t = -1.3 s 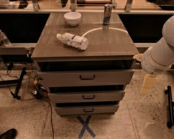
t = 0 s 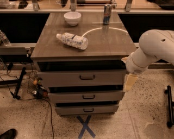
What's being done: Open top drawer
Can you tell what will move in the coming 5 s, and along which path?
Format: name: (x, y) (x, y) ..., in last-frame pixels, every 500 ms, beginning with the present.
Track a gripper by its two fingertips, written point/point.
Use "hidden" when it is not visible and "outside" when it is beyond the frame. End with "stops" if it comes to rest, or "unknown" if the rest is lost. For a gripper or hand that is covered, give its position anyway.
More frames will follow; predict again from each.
grey top drawer: (86, 74) (86, 74) (86, 74) (86, 74) (86, 76) (86, 78) (86, 80) stops
robot gripper with yellow fingers: (126, 90)/(122, 59) (122, 90)/(119, 63) (117, 89)/(115, 66) (114, 87)/(113, 69) (116, 84)/(114, 74) (117, 84)/(115, 79) (119, 86)/(118, 81) (125, 91)/(122, 80) (135, 101)/(127, 72) (141, 107)/(130, 79) (140, 107)/(130, 85)

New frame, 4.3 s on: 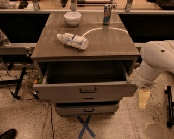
grey top drawer: (86, 81) (86, 81) (86, 81) (86, 81) (86, 81) (86, 83) (87, 87) stops
robot gripper with yellow fingers: (141, 108)/(130, 77) (141, 107)/(130, 83) (139, 105)/(128, 81) (136, 103)/(125, 74) (128, 101)/(120, 80) (126, 97)/(122, 85) (128, 98)/(125, 92) (128, 98)/(126, 92) (131, 98)/(125, 80) (131, 94)/(123, 69) (123, 82)/(118, 69)

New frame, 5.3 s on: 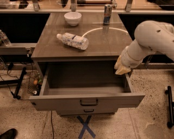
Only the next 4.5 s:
grey top drawer: (87, 87) (87, 87) (87, 87) (87, 89) (87, 91) (87, 92) (87, 92) (87, 93) stops
robot gripper with yellow fingers: (117, 74)/(115, 68) (115, 78)/(114, 75) (115, 84)/(114, 82) (119, 90)/(118, 88) (123, 96)/(122, 94) (126, 100)/(124, 98) (125, 101)/(123, 98) (125, 103)/(123, 100) (124, 99)/(123, 97) (124, 95)/(122, 93)

